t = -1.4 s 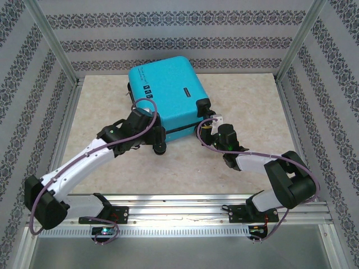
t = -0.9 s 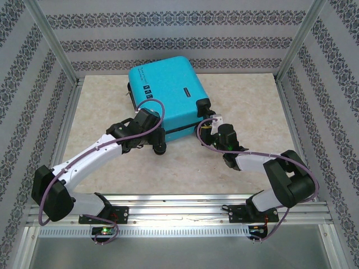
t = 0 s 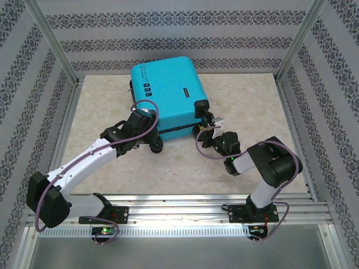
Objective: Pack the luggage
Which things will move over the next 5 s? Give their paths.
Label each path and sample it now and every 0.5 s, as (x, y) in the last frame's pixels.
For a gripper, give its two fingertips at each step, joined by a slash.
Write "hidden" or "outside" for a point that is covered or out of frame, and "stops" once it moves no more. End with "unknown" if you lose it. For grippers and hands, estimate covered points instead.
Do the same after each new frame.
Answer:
turquoise wheeled suitcase: (167, 101) (165, 103) (163, 105) stops
robot's left gripper: (146, 132)/(154, 132) (134, 132)/(142, 132) (129, 133)/(137, 133) (127, 133)/(134, 134) (118, 127)/(131, 127) (133, 123)/(147, 123) (175, 133)/(190, 135) (186, 128)/(201, 130) (185, 130)/(199, 133) (188, 130)/(197, 132) (182, 135)/(190, 138)

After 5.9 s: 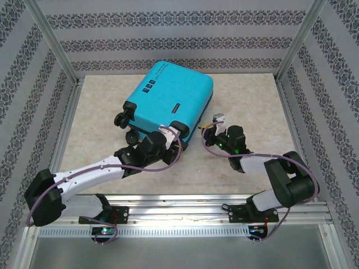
turquoise wheeled suitcase: (168, 104) (170, 106) (173, 110) (174, 113) (173, 114) (169, 114) (168, 113) (168, 111) (167, 108) stops
robot's left gripper: (174, 143)/(180, 148) (172, 147)/(178, 152) (172, 152)/(177, 158) (167, 154)/(173, 160) (156, 151)/(162, 157) (150, 152)/(155, 156) (148, 152)/(154, 157) (146, 148)/(150, 151) (137, 142)/(143, 145) (121, 135)/(129, 135) (116, 131)/(124, 129)
robot's right gripper: (202, 127)/(202, 127) (207, 123)/(207, 123) (216, 119)/(216, 119) (226, 116)/(226, 116) (223, 116)/(223, 116) (221, 117)/(221, 117) (223, 116)/(223, 116) (223, 116)/(223, 116) (218, 117)/(218, 117) (213, 121)/(213, 121) (209, 127)/(209, 127)

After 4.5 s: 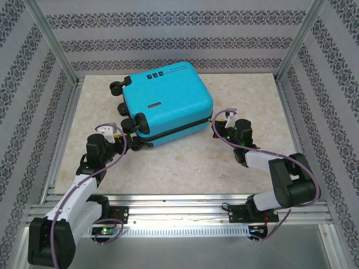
robot's left gripper: (121, 135)/(129, 135) (116, 131)/(124, 129) (113, 128)/(121, 126) (110, 133)/(119, 127) (122, 129)/(126, 119) (125, 121)/(127, 114) (124, 118)/(126, 112) (123, 114)/(125, 109) (123, 114)/(125, 109) (122, 114)/(124, 109) (120, 114)/(122, 109)
robot's right gripper: (213, 121)/(213, 121) (209, 127)/(209, 127) (204, 139)/(204, 139) (203, 138)/(203, 138) (202, 137)/(202, 137) (202, 137)/(202, 137) (205, 136)/(205, 136) (210, 134)/(210, 134) (212, 129)/(212, 129) (211, 129)/(211, 129) (213, 126)/(213, 126)

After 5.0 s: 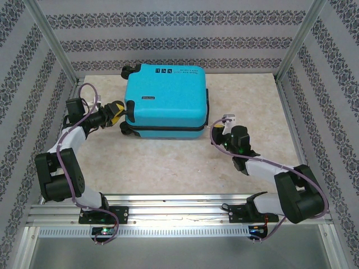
turquoise wheeled suitcase: (165, 101) (164, 101) (162, 100) (162, 100) (162, 100) (160, 101) (156, 102) (152, 105) stops
robot's left gripper: (120, 114)/(122, 109) (117, 114)/(119, 108) (121, 96)/(131, 92) (172, 92)/(190, 98) (188, 88)/(205, 98) (188, 93)/(203, 103) (178, 105)/(192, 114) (169, 112)/(184, 120) stops
robot's right gripper: (213, 126)/(213, 126) (211, 122)/(211, 122) (208, 125)/(208, 125) (209, 125)/(209, 125) (208, 126)/(208, 126) (207, 127)/(207, 127) (198, 136)/(198, 136) (191, 133)/(191, 133) (194, 127)/(194, 127) (182, 143)/(187, 139) (179, 144)/(183, 140)

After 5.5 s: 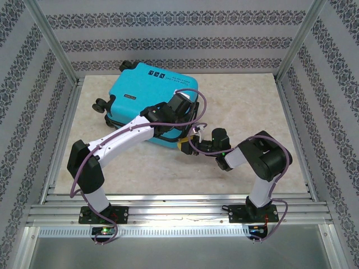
robot's right gripper: (177, 144)/(181, 141) (176, 144)/(179, 141) (174, 145)/(177, 142) (175, 143)/(177, 142) (177, 142)/(177, 142) (178, 142)/(178, 142) (182, 140)/(183, 140) (184, 136)/(184, 136) (187, 133)/(188, 133) (192, 125)/(192, 125) (191, 125)/(191, 125)

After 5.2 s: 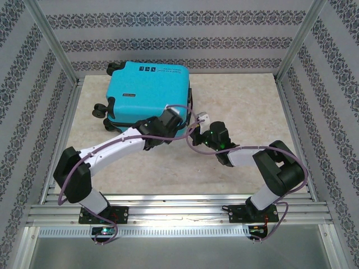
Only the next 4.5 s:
robot's left gripper: (157, 124)/(169, 130) (150, 116)/(168, 125) (181, 94)/(196, 104) (184, 92)/(199, 105) (183, 92)/(197, 106) (178, 89)/(190, 103) (179, 89)/(190, 103) (179, 90)/(188, 103) (180, 91)/(188, 103) (179, 90)/(189, 99)
robot's right gripper: (189, 128)/(189, 127) (187, 131)/(187, 131) (188, 133)/(188, 133) (188, 134)/(188, 134) (187, 135)/(188, 135) (186, 142)/(192, 138) (187, 144)/(194, 139) (186, 144)/(194, 139) (186, 144)/(193, 140) (182, 135)/(189, 131)

